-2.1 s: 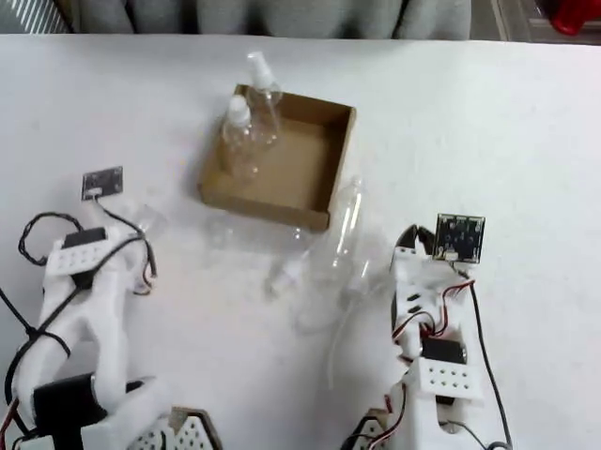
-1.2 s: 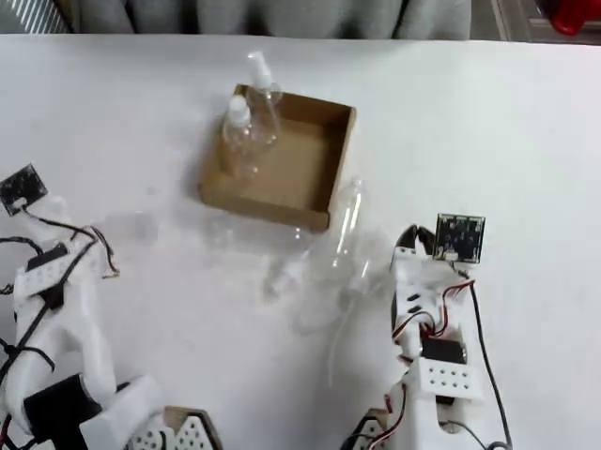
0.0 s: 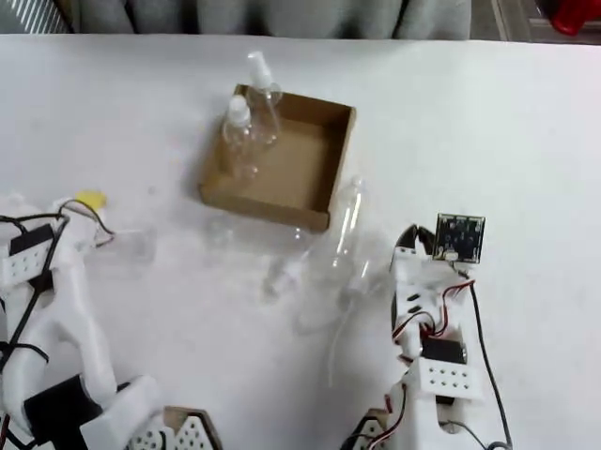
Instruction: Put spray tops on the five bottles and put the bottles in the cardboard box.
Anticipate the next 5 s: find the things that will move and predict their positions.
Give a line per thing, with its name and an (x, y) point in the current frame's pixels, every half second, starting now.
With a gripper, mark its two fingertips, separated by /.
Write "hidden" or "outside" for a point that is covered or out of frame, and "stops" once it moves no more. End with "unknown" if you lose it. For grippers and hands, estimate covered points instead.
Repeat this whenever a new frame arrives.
clear plastic bottle: (107, 244) (114, 255) (112, 259) (124, 227) (136, 196) (145, 179) (151, 172) (157, 164) (178, 163) (206, 183) (199, 197)
left gripper: (83, 264)/(103, 196) (98, 276)/(121, 222) (94, 276)/(115, 230) (104, 233)/(138, 205) (114, 191)/(161, 181) (125, 167)/(174, 164) (135, 155)/(181, 152) (145, 143)/(188, 140) (172, 139)/(214, 136) (198, 159)/(243, 162) (189, 177)/(237, 179)
right gripper: (414, 224)/(420, 226) (414, 224)/(420, 226) (414, 224)/(420, 226) (419, 225)/(425, 227) (424, 226)/(430, 227) (386, 230)/(391, 230) (318, 236)/(323, 234) (251, 242)/(255, 238) (219, 255)/(224, 250) (210, 270)/(215, 264) (217, 269)/(222, 263)

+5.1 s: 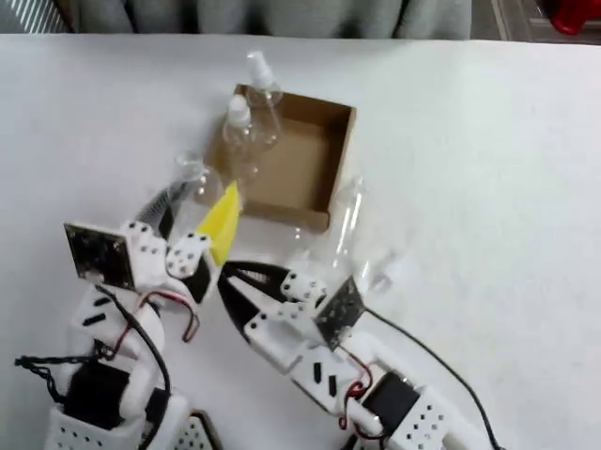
clear plastic bottle: (195, 200) (201, 204) (209, 188) (218, 186) (213, 199) (212, 206) (215, 205) stops
left gripper: (185, 180)/(235, 181) (192, 183)/(239, 187) (201, 167)/(246, 170) (208, 168)/(258, 172) (205, 180)/(255, 186) (204, 186)/(254, 193) (206, 186)/(257, 192) stops
right gripper: (219, 268)/(224, 262) (227, 256)/(231, 250) (227, 254)/(231, 248) (223, 259)/(228, 253) (218, 266)/(222, 259) (213, 271)/(218, 265) (210, 275)/(215, 268) (207, 278)/(212, 271) (210, 274)/(214, 268) (213, 269)/(218, 263) (217, 264)/(222, 258)

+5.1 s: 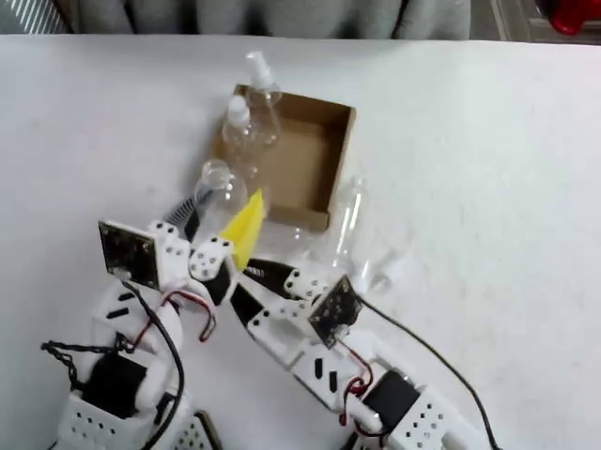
clear plastic bottle: (220, 204) (218, 221) (220, 233) (223, 216) (183, 195) (152, 180) (139, 170) (138, 170) (138, 168) (143, 160) (146, 160)
left gripper: (209, 188)/(260, 189) (207, 200)/(261, 207) (205, 210)/(265, 218) (208, 197)/(262, 202) (172, 177)/(218, 176) (142, 165)/(183, 159) (128, 154)/(168, 146) (127, 156)/(167, 148) (128, 155)/(167, 148) (132, 148)/(171, 141) (136, 147)/(176, 139)
right gripper: (218, 262)/(223, 257) (215, 272)/(220, 265) (216, 276)/(221, 269) (232, 256)/(237, 250) (260, 243)/(265, 239) (283, 239)/(289, 235) (303, 237)/(310, 233) (339, 242)/(346, 238) (373, 247)/(382, 243) (393, 254)/(409, 252) (391, 256)/(410, 254)

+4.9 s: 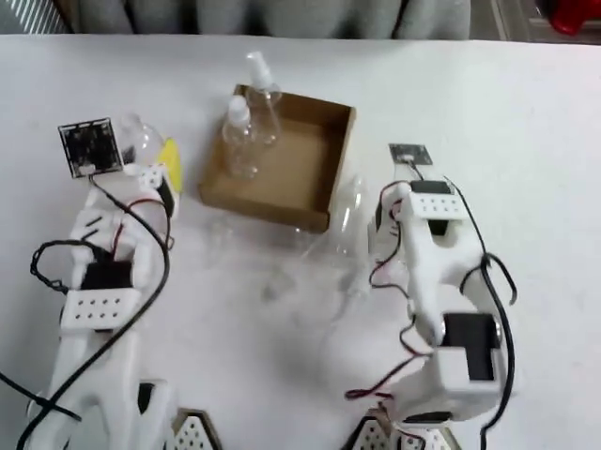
clear plastic bottle: (143, 158) (159, 165) (176, 171) (215, 196) (227, 203) (227, 202) (224, 202) (224, 202) (225, 202) (225, 203) (207, 184)
white spray top with tube: (381, 279) hidden hidden (340, 102) (256, 71) (261, 49) (268, 49) (245, 85) (236, 123) (232, 160) (209, 143)
left gripper: (132, 146)/(172, 138) (151, 150)/(191, 143) (170, 153)/(209, 149) (201, 178)/(252, 182) (214, 183)/(264, 195) (214, 183)/(263, 193) (210, 183)/(260, 192) (210, 183)/(259, 195) (211, 183)/(260, 196) (212, 184)/(261, 197) (194, 164)/(243, 172)
right gripper: (388, 264)/(407, 262) (403, 221)/(423, 219) (419, 178)/(439, 175) (318, 84)/(349, 74) (233, 54)/(272, 36) (240, 25)/(278, 12) (248, 22)/(285, 11) (224, 64)/(256, 50) (215, 107)/(245, 93) (213, 148)/(241, 137) (255, 171)/(277, 162)

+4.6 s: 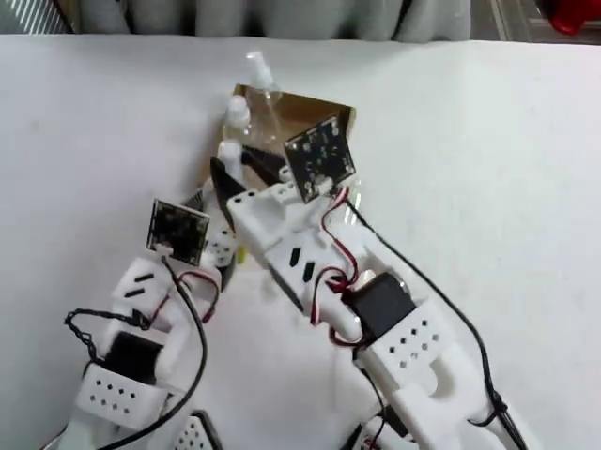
clear plastic bottle: (225, 203) (202, 179) (179, 154) (174, 140) (195, 144) (216, 148) (229, 152) (233, 156) (232, 161) (229, 168) (229, 170)
white spray top with tube: (231, 168) (203, 137) (175, 106) (168, 91) (191, 99) (214, 107) (229, 114) (233, 117) (232, 126) (228, 139) (228, 144)
clear bottle with spray top: (240, 140) (240, 140) (240, 140) (241, 138) (243, 135) (246, 131) stops
left gripper: (212, 185)/(261, 197) (189, 159)/(238, 166) (166, 133)/(215, 135) (160, 118)/(208, 118) (180, 122)/(226, 122) (200, 125)/(243, 126) (214, 128)/(255, 131) (218, 131)/(259, 136) (217, 135)/(262, 142) (212, 140)/(266, 148) (206, 142)/(265, 152)
right gripper: (212, 157)/(240, 145) (266, 175)/(286, 166) (320, 193)/(332, 187) (352, 203)/(359, 200) stops

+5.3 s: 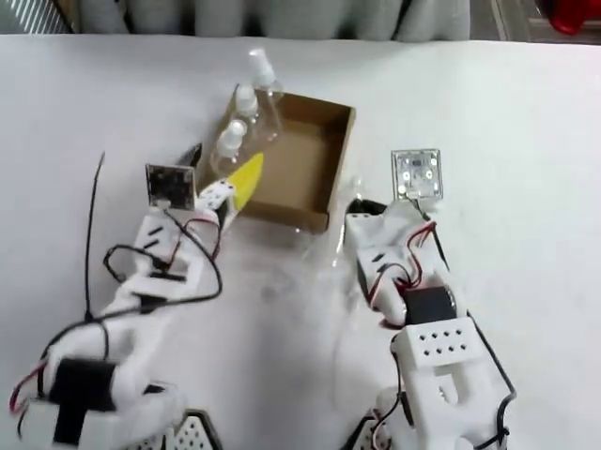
left gripper: (201, 143)/(262, 153) (192, 184)/(247, 192) (179, 222)/(207, 225) (170, 251)/(182, 252) (152, 236)/(164, 236) (144, 248)/(154, 247) (151, 258)/(159, 257) (170, 252)/(179, 252) (166, 234)/(175, 234) (160, 234)/(168, 234) (160, 234)/(168, 234)
right gripper: (350, 202)/(357, 199) (403, 227)/(411, 224) (387, 251)/(394, 248) (391, 266)/(398, 263) (416, 276)/(423, 275) (416, 284)/(423, 283) (409, 288)/(416, 286) (400, 277)/(408, 274) (381, 230)/(388, 227) (330, 194)/(338, 191) (316, 210)/(325, 206)

